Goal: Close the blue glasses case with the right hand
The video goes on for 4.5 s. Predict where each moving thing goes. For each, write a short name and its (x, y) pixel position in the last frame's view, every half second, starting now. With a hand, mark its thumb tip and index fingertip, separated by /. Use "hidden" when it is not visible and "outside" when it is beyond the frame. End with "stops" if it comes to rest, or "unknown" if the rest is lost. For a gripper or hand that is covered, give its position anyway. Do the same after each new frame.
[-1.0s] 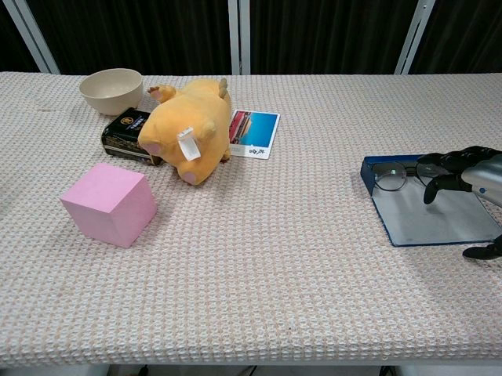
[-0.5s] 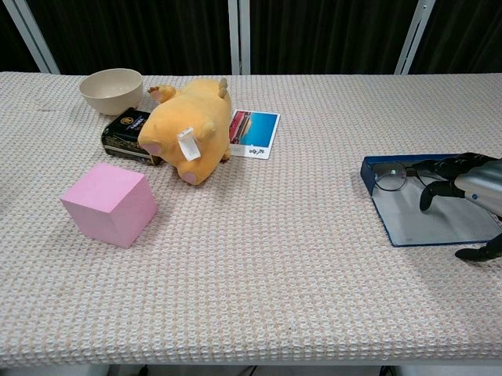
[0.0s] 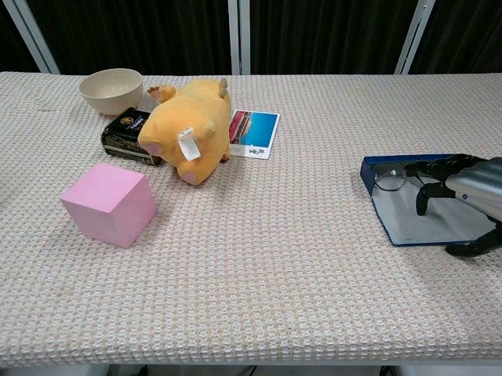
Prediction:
blue glasses case: (431, 201) (428, 193) (420, 183) (421, 184) (426, 187) (441, 195) (440, 187) (425, 171) (422, 168) (422, 168)
black-framed glasses: (412, 175) (409, 172) (409, 172) (409, 172) (411, 178) (419, 190) hidden hidden hidden hidden
right robot hand: (447, 249)/(420, 214) (442, 235)/(426, 215) (442, 205)/(428, 189) (438, 213)/(433, 203) (438, 207)/(436, 194) (453, 196)/(451, 181) (450, 172)/(445, 148) (432, 152)/(412, 116) (425, 132)/(406, 63) outside

